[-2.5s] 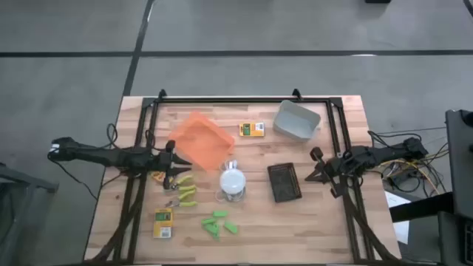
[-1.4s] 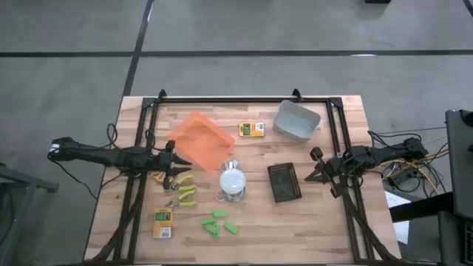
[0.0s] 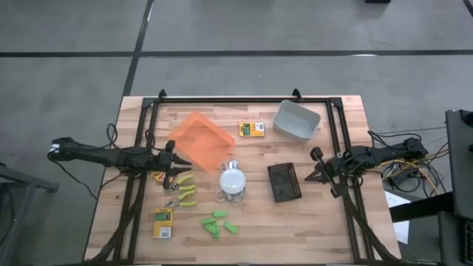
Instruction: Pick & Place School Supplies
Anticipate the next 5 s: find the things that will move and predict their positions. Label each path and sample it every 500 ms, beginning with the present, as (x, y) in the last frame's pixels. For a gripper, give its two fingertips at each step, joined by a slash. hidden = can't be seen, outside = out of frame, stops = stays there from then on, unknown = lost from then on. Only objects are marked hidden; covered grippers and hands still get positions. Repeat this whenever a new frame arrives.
robot's left gripper: (192, 166)/(192, 170) (192, 166)/(192, 170) (192, 166)/(192, 170) (192, 166)/(192, 170) (192, 160)/(192, 165) (190, 151)/(191, 155) (187, 148)/(188, 151) (181, 141)/(183, 144) (184, 144)/(185, 147) (185, 147)/(187, 152) (184, 149)/(187, 154)

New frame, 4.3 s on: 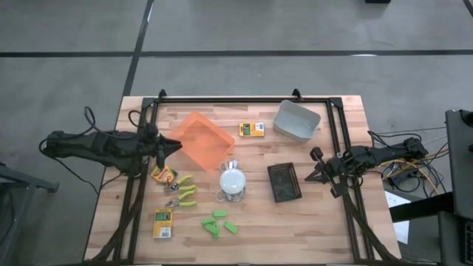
robot's left gripper: (185, 146)/(186, 149) (184, 149)/(187, 153) (185, 150)/(187, 154) (185, 148)/(188, 153) (185, 147)/(189, 153) (188, 148)/(191, 155) (192, 152)/(194, 160) (186, 157)/(189, 164) (182, 172)/(185, 178) stops

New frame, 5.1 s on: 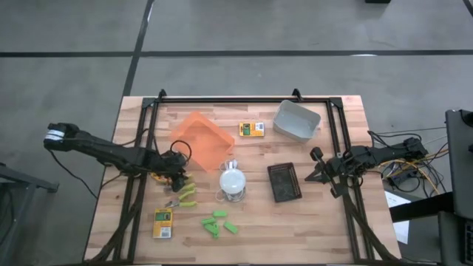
green-handled pliers: (182, 183) (182, 181) (183, 179) (190, 168) (198, 149) (210, 139) (220, 138) (229, 138) stops
robot's left gripper: (184, 172)/(186, 178) (185, 174)/(186, 176) (189, 175)/(190, 176) (198, 161)/(199, 163) (198, 132)/(199, 134) (219, 131)/(220, 133) (235, 132)/(236, 135) (236, 128)/(237, 130) stops
robot's right gripper: (305, 181)/(305, 181) (305, 181)/(305, 181) (305, 181)/(305, 181) (305, 181)/(305, 181) (305, 181)/(305, 181) (305, 181)/(305, 181) (307, 184)/(307, 184) (307, 184)/(307, 184) (306, 183)/(306, 183) (306, 183)/(306, 183) (305, 165)/(305, 165)

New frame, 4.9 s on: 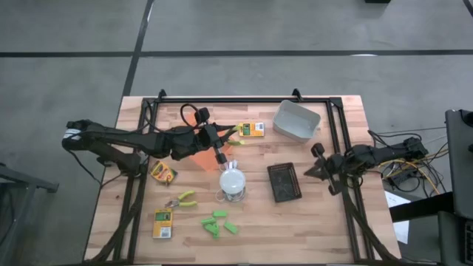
robot's right gripper: (304, 174)/(304, 174) (309, 158)/(309, 157) (287, 153)/(287, 153) (253, 150)/(253, 150) (245, 144)/(245, 144) (245, 152)/(245, 152) (245, 152)/(245, 152) (244, 153)/(246, 149) (239, 156)/(243, 146) (235, 154)/(240, 143) (233, 153)/(237, 143)

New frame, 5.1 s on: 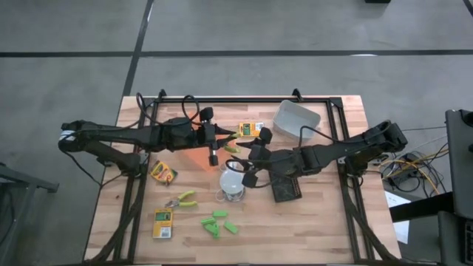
green-handled pliers: (228, 142) (228, 144) (228, 146) (229, 146) (232, 147) (234, 146) (238, 140) hidden hidden hidden (298, 124)
robot's left gripper: (236, 134)/(237, 137) (236, 135)/(237, 138) (237, 138)/(237, 141) (237, 137)/(237, 141) (236, 133)/(237, 141) (235, 129)/(237, 140) (211, 99)/(218, 109) (220, 117)/(223, 128) (219, 110)/(223, 120) (220, 104)/(224, 114) (220, 104)/(224, 114)
robot's right gripper: (232, 155)/(236, 144) (231, 157)/(234, 150) (232, 156)/(232, 154) (232, 155)/(232, 153) (232, 155)/(232, 153) (232, 155)/(233, 153) (239, 141)/(240, 138) (264, 119)/(266, 117) (284, 112)/(287, 111) (295, 118)/(297, 117) (295, 121)/(297, 120)

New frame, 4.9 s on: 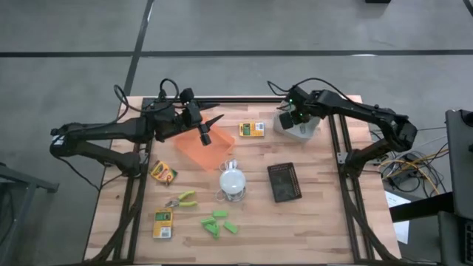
robot's left gripper: (220, 104)/(224, 114) (219, 103)/(223, 113) (219, 103)/(223, 113) (218, 107)/(222, 117) (211, 122)/(215, 130) (200, 149)/(203, 157) (191, 165)/(193, 172) (190, 186)/(192, 193) (187, 185)/(190, 192) stops
robot's right gripper: (294, 119)/(296, 119) (294, 122)/(296, 121) (290, 120)/(295, 118) (273, 114)/(276, 112) (253, 110)/(254, 107) (247, 128)/(247, 125) (246, 147)/(247, 144) stops

